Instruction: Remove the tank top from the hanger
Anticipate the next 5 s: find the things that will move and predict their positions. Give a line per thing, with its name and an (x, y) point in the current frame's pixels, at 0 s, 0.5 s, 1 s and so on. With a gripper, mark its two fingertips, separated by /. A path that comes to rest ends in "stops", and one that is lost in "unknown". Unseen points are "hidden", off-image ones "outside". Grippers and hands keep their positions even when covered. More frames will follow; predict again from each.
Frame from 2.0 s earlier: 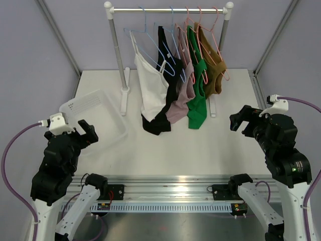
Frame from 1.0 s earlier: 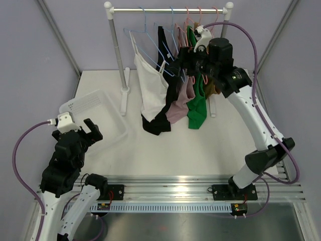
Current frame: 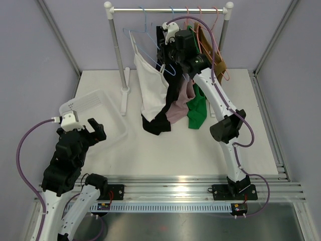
white tank top: (151, 84) (150, 85) (150, 83) (152, 79) (173, 108) (193, 137) (196, 142) (195, 143) (188, 141) (192, 153) (186, 156)
blue wire hanger: (149, 45) (147, 46) (147, 42) (156, 38) (183, 73) (207, 106) (209, 114) (208, 117) (209, 122) (199, 104) (179, 72)
robot's left gripper: (82, 130)/(102, 124) (83, 130)/(102, 124) (83, 130)/(102, 124) (84, 129)/(104, 124) (108, 93)/(126, 93) (164, 94)/(177, 103) (174, 94)/(176, 96) (170, 95)/(170, 95) (149, 92)/(149, 92) (162, 117)/(162, 117) (152, 130)/(152, 130)
robot's right gripper: (158, 56)/(161, 55) (154, 54)/(154, 54) (153, 50)/(153, 50) (163, 45)/(163, 45) (194, 85)/(194, 85) (218, 120)/(218, 120) (217, 126)/(217, 126) (216, 127)/(216, 127) (219, 135)/(219, 135) (210, 122)/(210, 122) (188, 91)/(188, 91)

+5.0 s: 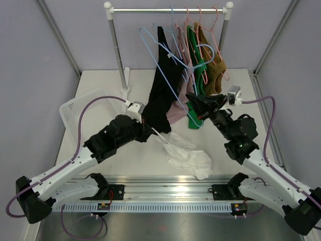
white tank top: (187, 156) (184, 156) (184, 156) (184, 156) (184, 156) (184, 156) (184, 156) (175, 147) (134, 111) (97, 113) (98, 124)
blue wire hanger: (179, 72) (181, 68) (165, 49) (156, 45) stops
robot's left gripper: (153, 130)/(153, 130) (121, 128)/(139, 129) (107, 132)/(126, 135) (106, 133)/(125, 136) (110, 132)/(130, 135) (162, 134)/(178, 142) (181, 155)/(193, 164) (181, 146)/(181, 146) (130, 105)/(130, 105) (85, 98)/(92, 95) (77, 105)/(97, 98)
robot's right gripper: (188, 93)/(188, 93) (186, 80)/(186, 80) (169, 59)/(169, 59) (159, 54)/(159, 54) (150, 56)/(168, 52) (203, 69)/(226, 65) (222, 116)/(242, 112) (221, 119)/(241, 114) (221, 118)/(241, 113) (215, 112)/(234, 107) (188, 83)/(206, 80)

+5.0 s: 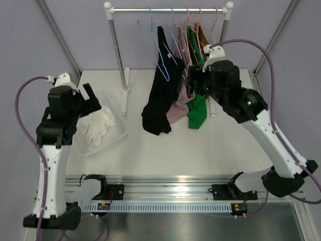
black tank top: (162, 88) (162, 88) (162, 88) (162, 85) (165, 85) (176, 105) (190, 131) (190, 141) (189, 140) (184, 139) (178, 143)
blue wire hanger: (172, 46) (172, 46) (173, 46) (171, 43) (179, 46) (192, 79) (212, 113) (213, 126) (212, 127) (203, 125) (186, 88)
robot's left gripper: (77, 107)/(97, 100) (89, 124)/(108, 120) (93, 123)/(111, 120) (95, 122)/(113, 119) (95, 122)/(113, 120) (114, 108)/(130, 112) (165, 104)/(180, 116) (176, 100)/(187, 108) (172, 100)/(172, 100) (144, 103)/(144, 103) (154, 140)/(154, 140)
robot's right gripper: (186, 81)/(203, 78) (177, 51)/(190, 49) (178, 52)/(180, 51) (175, 49)/(175, 49) (185, 47)/(185, 47) (201, 84)/(201, 84) (224, 126)/(224, 126) (220, 134)/(220, 134) (220, 135)/(220, 135) (219, 141)/(219, 141) (193, 106)/(193, 106)

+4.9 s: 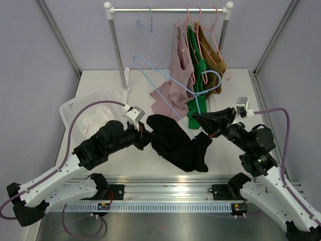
black tank top: (178, 144) (179, 137) (176, 143) (175, 146) stops
blue wire hanger: (154, 45) (154, 45) (154, 45) (154, 45) (154, 45) (154, 45) (154, 45) (153, 45) (154, 44) (150, 46) (145, 47)
blue wire hanger: (182, 94) (204, 62) (204, 58) (198, 63) (187, 63) (170, 43) (161, 40) (158, 38) (173, 42) (157, 46) (149, 47)
robot's left gripper: (156, 136)/(156, 136) (149, 141)/(149, 141) (159, 147)/(159, 147) (135, 141)/(152, 148) (120, 135)/(138, 142) stops
robot's right gripper: (194, 114)/(194, 114) (209, 90)/(209, 90) (195, 95)/(195, 95) (212, 77)/(212, 77) (191, 70)/(191, 70) (174, 49)/(174, 49) (164, 48)/(164, 48) (163, 42)/(163, 42) (176, 48)/(176, 48) (162, 55)/(162, 55) (156, 55)/(156, 55)

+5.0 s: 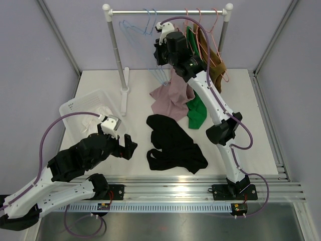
black tank top: (175, 146) (175, 146) (175, 146) (175, 146) (168, 144) (128, 113) (94, 113) (97, 128) stops
blue wire hanger: (145, 47) (145, 46) (146, 46) (151, 45) stops
blue wire hanger: (149, 47) (151, 46) (154, 45) (158, 44) stops
pink wire hanger: (186, 47) (186, 47) (186, 47) (186, 47) (186, 47) (186, 47) (186, 47) (186, 47) (186, 47) (183, 47) (186, 41)
robot's left gripper: (119, 136)/(137, 144) (120, 136)/(138, 142) (148, 136)/(166, 143) (167, 148)/(182, 156) (170, 147)/(170, 148) (122, 106)/(122, 106) (85, 108)/(92, 106) (85, 120)/(104, 114) (90, 126)/(108, 122) (93, 125)/(111, 121) (95, 125)/(113, 122)
robot's right gripper: (156, 55)/(156, 55) (154, 55)/(171, 48) (195, 79)/(216, 71) (209, 120)/(227, 114) (209, 122)/(227, 116) (209, 121)/(227, 115) (206, 117)/(223, 112) (186, 79)/(203, 77) (183, 50)/(195, 48) (185, 53)/(185, 52) (189, 44)/(189, 44)

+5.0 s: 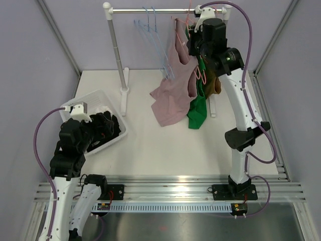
dusty pink tank top: (176, 83) (184, 98) (197, 140) (201, 152) (199, 152) (188, 153) (181, 158) stops
pink wire hanger: (187, 40) (195, 61) (215, 118) (221, 135) (213, 138) (190, 119) (203, 69) (195, 65) (180, 56) (166, 46) (164, 45)
robot's left gripper: (95, 125)/(113, 122) (106, 120)/(123, 119) (156, 107)/(173, 115) (183, 109)/(189, 112) (169, 105)/(169, 106) (149, 120)/(149, 120) (150, 142)/(151, 143) (121, 131)/(140, 137) (112, 135)/(130, 141) (113, 134)/(131, 140) (115, 133)/(134, 138)
robot's right gripper: (189, 44)/(189, 44) (197, 66)/(198, 66) (218, 122)/(218, 122) (225, 143)/(225, 143) (220, 145)/(220, 145) (203, 136)/(203, 136) (203, 90)/(203, 89) (199, 72)/(199, 72) (181, 48)/(182, 48) (168, 51)/(168, 51) (162, 49)/(179, 44)

